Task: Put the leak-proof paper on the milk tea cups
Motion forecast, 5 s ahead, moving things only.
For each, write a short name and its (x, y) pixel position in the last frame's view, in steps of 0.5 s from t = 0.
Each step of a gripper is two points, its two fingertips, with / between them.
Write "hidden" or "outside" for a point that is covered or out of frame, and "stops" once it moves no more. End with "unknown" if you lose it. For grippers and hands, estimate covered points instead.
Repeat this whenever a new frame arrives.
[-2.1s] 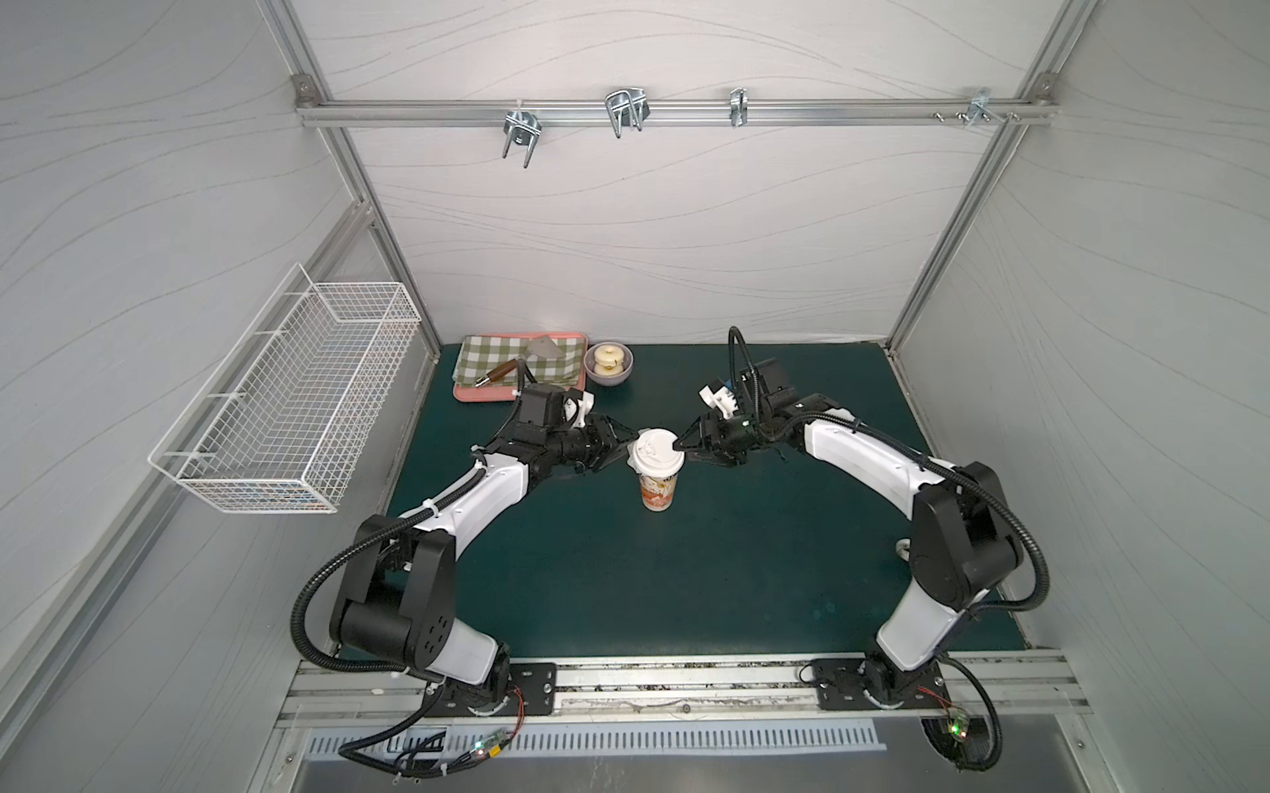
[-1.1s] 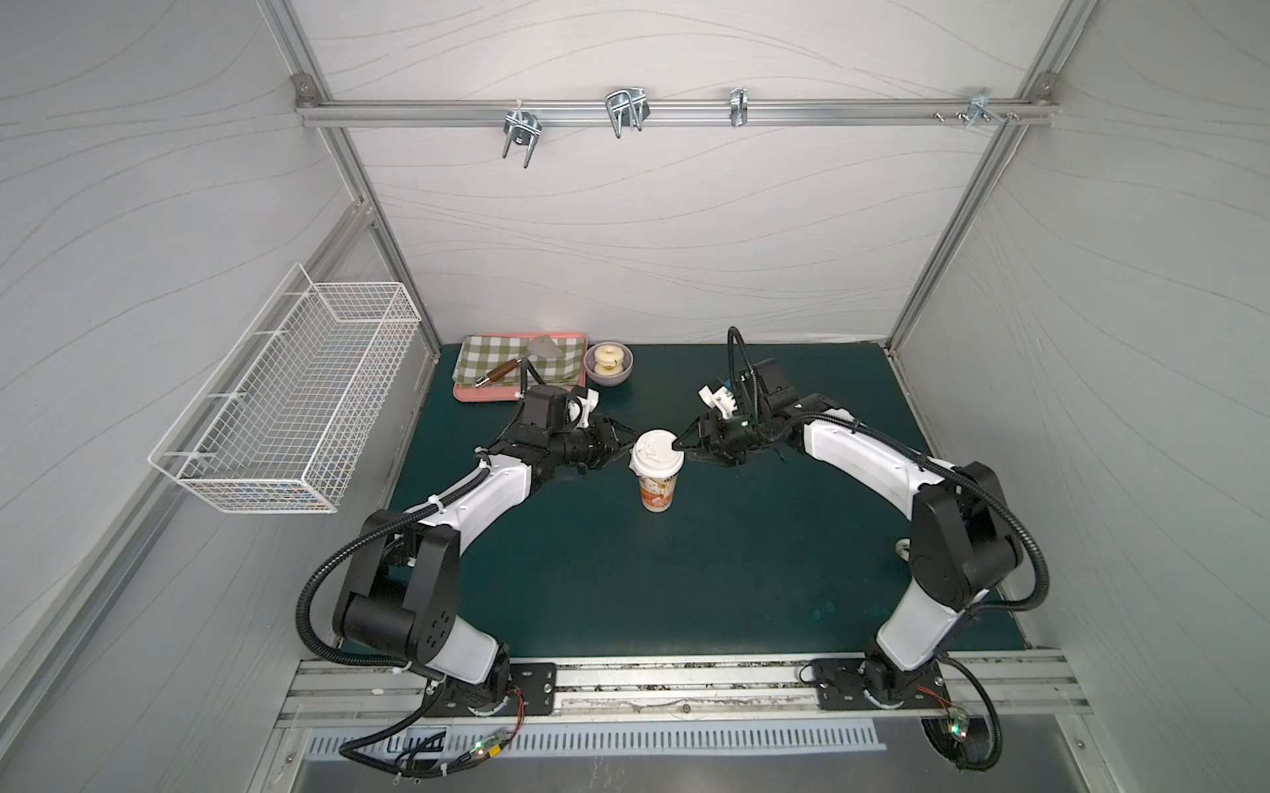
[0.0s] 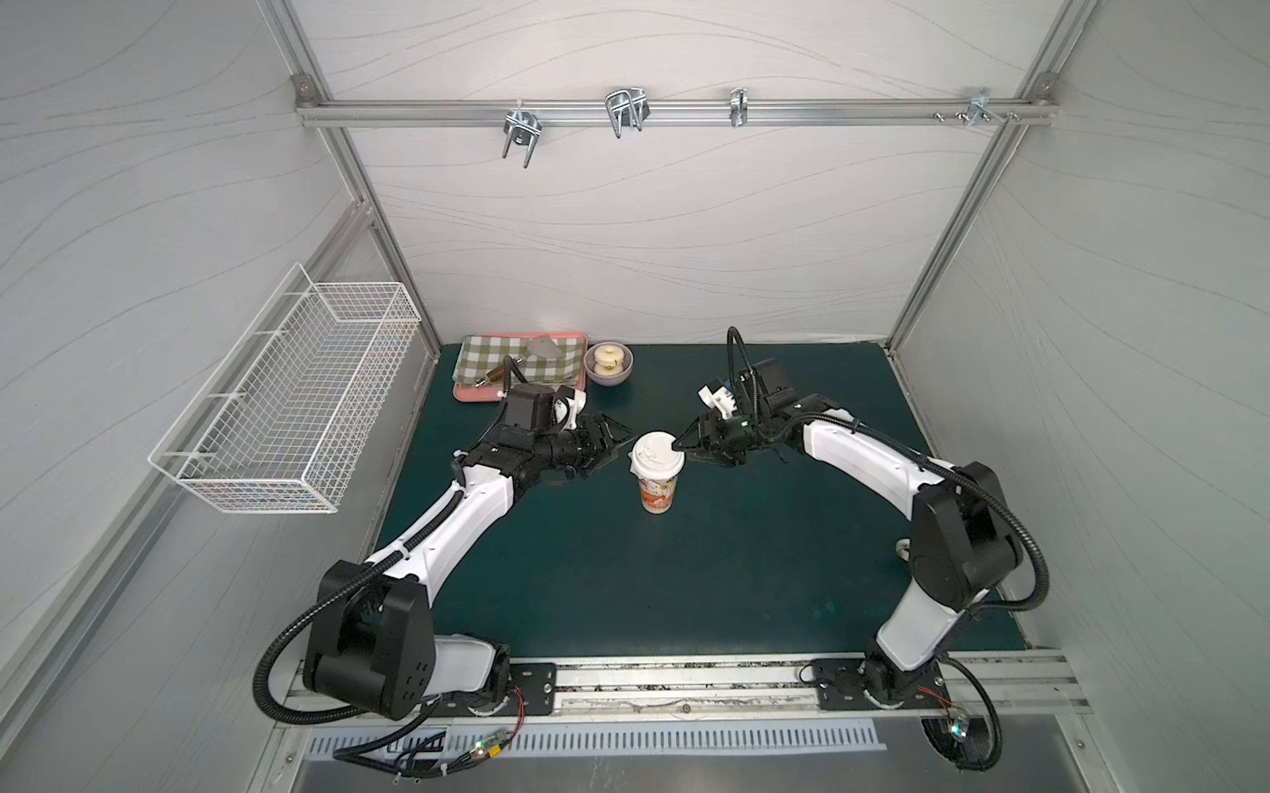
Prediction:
right gripper: (671, 444)/(679, 450) (671, 444)/(679, 450) (675, 448)/(685, 456) (678, 456)/(691, 467) (668, 466)/(678, 472) (665, 468)/(676, 476) (658, 477)/(672, 483) (657, 476)/(671, 482) (659, 476)/(673, 482) (672, 465)/(684, 475) (687, 444)/(697, 459)

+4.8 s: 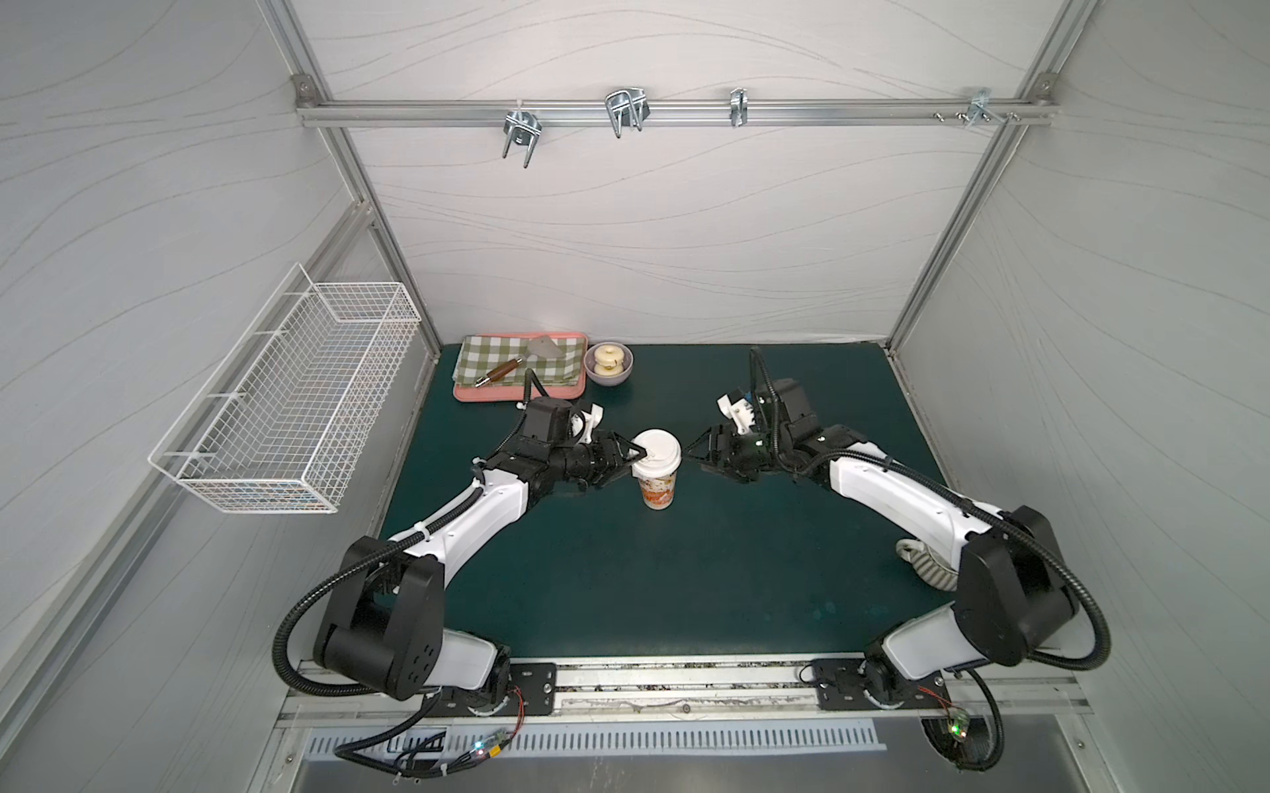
right gripper: (690, 450)/(701, 466) (681, 434)/(693, 448) (683, 434)/(695, 446) (684, 432)/(696, 445) (679, 429)/(692, 440) (663, 422)/(677, 430) (659, 428)/(673, 434) (661, 430)/(675, 436) stops

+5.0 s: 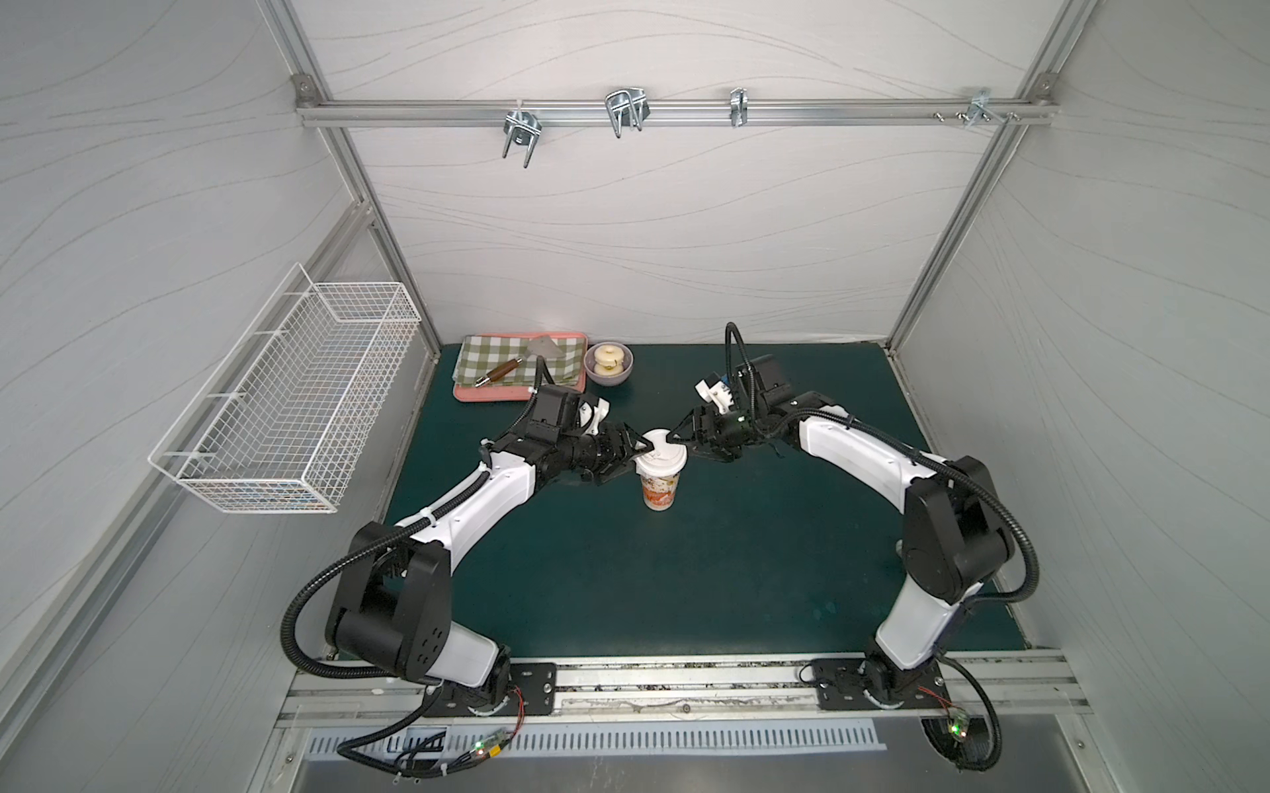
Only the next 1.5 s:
left gripper: (655, 444)/(645, 454) (655, 436)/(641, 448) (554, 410)/(560, 432) (510, 472)/(510, 492)
right gripper: (667, 438)/(679, 444) (671, 430)/(685, 436) (770, 416)/(778, 436) (798, 468)/(798, 490)

